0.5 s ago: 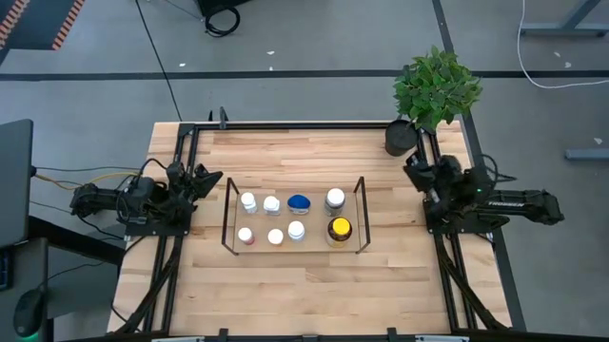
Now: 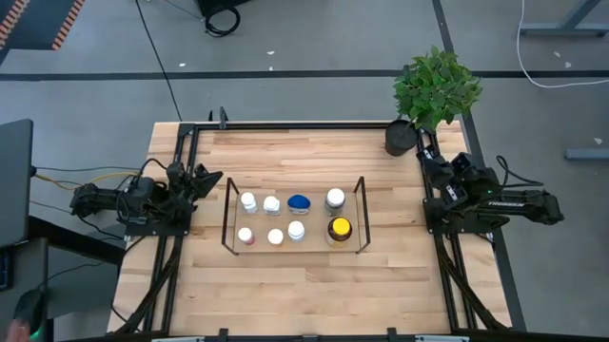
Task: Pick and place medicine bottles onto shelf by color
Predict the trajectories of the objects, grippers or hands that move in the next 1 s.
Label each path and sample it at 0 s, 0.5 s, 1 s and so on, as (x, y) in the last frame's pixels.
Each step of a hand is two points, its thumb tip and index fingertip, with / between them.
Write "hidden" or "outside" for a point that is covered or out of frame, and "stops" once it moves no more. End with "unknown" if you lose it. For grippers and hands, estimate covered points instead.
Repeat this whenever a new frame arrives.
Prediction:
human hand: (6, 340)/(15, 321) (4, 327)/(22, 297) (4, 326)/(22, 296)

